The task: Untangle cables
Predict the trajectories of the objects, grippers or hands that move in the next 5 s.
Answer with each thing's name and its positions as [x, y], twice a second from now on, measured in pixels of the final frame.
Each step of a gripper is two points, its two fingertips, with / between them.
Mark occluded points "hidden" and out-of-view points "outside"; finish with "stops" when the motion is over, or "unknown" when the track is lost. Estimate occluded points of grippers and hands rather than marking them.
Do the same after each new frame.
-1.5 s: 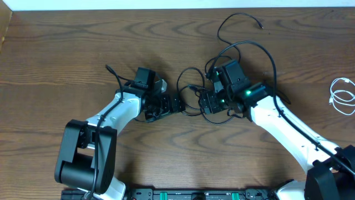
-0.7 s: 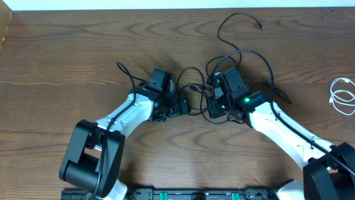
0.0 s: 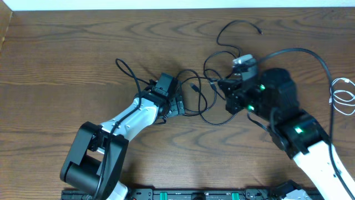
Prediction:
short black cable: [216, 76] [218, 80] [219, 84] [220, 86] [219, 87] [216, 86] [212, 88] stops
robot's left gripper: [155, 112]/[179, 108] [154, 112]/[178, 108] [154, 112]/[178, 108] [154, 112]/[178, 108] [152, 117]/[176, 113] [150, 96]/[176, 92] [147, 88]/[174, 85] [147, 89]/[174, 86] [150, 93]/[176, 90] stops
robot's right gripper: [219, 82]/[219, 82] [239, 79]/[239, 79] [262, 72]/[262, 72] [267, 76]/[267, 76] [252, 79]/[252, 79] [245, 82]/[245, 82] [221, 93]/[221, 93] [195, 110]/[195, 110] [198, 93]/[198, 93] [206, 87]/[206, 87] [214, 80]/[214, 80]

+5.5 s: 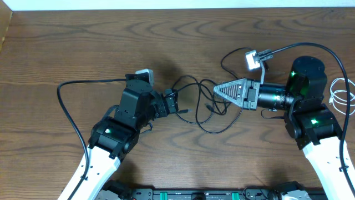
short black cable: [210, 87] [209, 89] [207, 90] [207, 90] [209, 91] [210, 94] [211, 97] [212, 100] [213, 103] stops
robot's left gripper: [150, 95]/[176, 92] [154, 94]/[179, 91] [162, 95]/[187, 93] [158, 91]/[182, 87] [163, 96]/[187, 94] [163, 96]/[187, 94] [161, 102]/[186, 100] [171, 96]/[193, 96] [180, 102]/[197, 113] [174, 111]/[192, 121] [167, 113]/[188, 121]
robot's right gripper: [215, 89]/[215, 89] [203, 103]/[203, 103] [185, 101]/[188, 101] [175, 110]/[190, 104] [182, 115]/[190, 109] [184, 139]/[195, 116] [190, 116]/[206, 99] [199, 109]/[218, 98] [210, 96]/[233, 92] [213, 92]/[237, 93] [219, 95]/[243, 100]

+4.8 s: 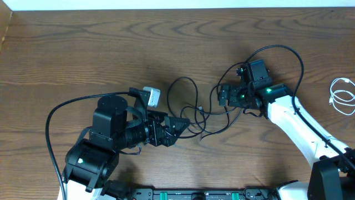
short black cable: [211, 106] [211, 106] [211, 105] [211, 104] [211, 104] [211, 102] [207, 103] [218, 101] [215, 102] [211, 104] [209, 106]
long black cable: [216, 108] [216, 108] [216, 108] [216, 108] [216, 108] [215, 109] [229, 97] [236, 97] [240, 98] [243, 99] [244, 102]
robot's left gripper: [168, 114]/[188, 122] [166, 113]/[188, 121] [167, 114]/[188, 121] [167, 115]/[189, 120] [167, 115]/[189, 120] [167, 115]/[189, 120] [154, 115]/[178, 114] [153, 121]/[178, 117] [150, 131]/[174, 126] [150, 134]/[174, 130] [150, 134]/[174, 130]
robot's right gripper: [219, 96]/[244, 99] [218, 96]/[240, 100] [222, 101]/[235, 104] [226, 99]/[234, 101] [224, 100]/[231, 102] [221, 94]/[221, 94] [232, 80]/[232, 80] [235, 59]/[235, 59] [235, 33]/[235, 33] [248, 61]/[248, 61] [246, 87]/[246, 87]

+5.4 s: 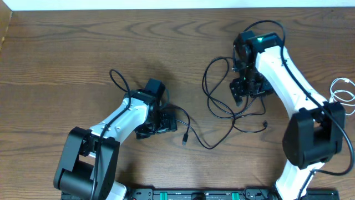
short black cable: [209, 106] [209, 107] [202, 102] [200, 99] [199, 99] [196, 97] [191, 98] [186, 102] [181, 106] [190, 86] [191, 71]
robot's left gripper: [150, 135]/[174, 130] [151, 135]/[175, 130] [156, 118]/[173, 105] [155, 109]/[169, 97] [155, 109]/[169, 96] [149, 105]/[158, 85] [149, 105]/[158, 86] [148, 110]/[159, 91] [135, 128]/[151, 108] [131, 132]/[151, 116] [137, 134]/[160, 125]
robot's right gripper: [238, 103]/[258, 98] [225, 99]/[241, 93] [228, 100]/[253, 91] [248, 81]/[277, 75] [227, 77]/[253, 65] [202, 89]/[224, 83] [198, 106]/[213, 111] [193, 114]/[193, 114] [193, 98]/[193, 98] [208, 62]/[208, 62] [214, 31]/[214, 31]

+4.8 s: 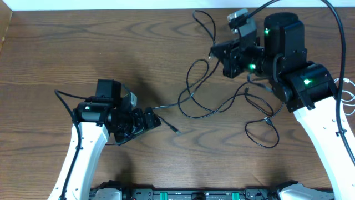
short black cable: [195, 75] [194, 60] [236, 35] [299, 45] [327, 65] [321, 73] [317, 74] stops
robot's left gripper: [137, 133]/[159, 123] [141, 137]/[165, 132] [146, 138]/[170, 136] [146, 137]/[170, 135] [146, 136]/[171, 134] [146, 136]/[171, 134] [146, 136]/[171, 134] [148, 130]/[172, 128] [150, 129]/[174, 124] [151, 134]/[174, 128] [151, 134]/[174, 128]
robot's right gripper: [213, 49]/[213, 49] [221, 7]/[221, 7] outside outside outside outside [345, 68]/outside [293, 76]/[317, 91] [247, 79]/[273, 80] [232, 96]/[255, 93] [243, 99]/[245, 99]

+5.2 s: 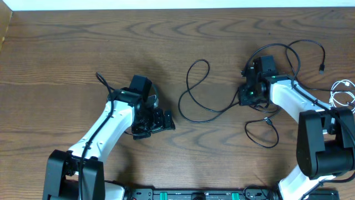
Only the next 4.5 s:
long black cable: [236, 106] [232, 105] [231, 104] [232, 103] [216, 104] [203, 104] [199, 104] stops
robot's left gripper: [151, 134]/[174, 128] [151, 132]/[174, 126] [152, 131]/[175, 125] [152, 130]/[175, 125] [152, 130]/[175, 125] [152, 128]/[175, 123] [152, 113]/[174, 106] [147, 103]/[168, 93] [154, 102]/[175, 93] [158, 108]/[180, 99]
robot's right gripper: [242, 99]/[242, 99] [215, 90]/[226, 89] [217, 77]/[237, 74] [253, 91]/[281, 94] [241, 100]/[264, 108] [208, 100]/[227, 107] [202, 103]/[224, 107] [202, 101]/[225, 105] stops

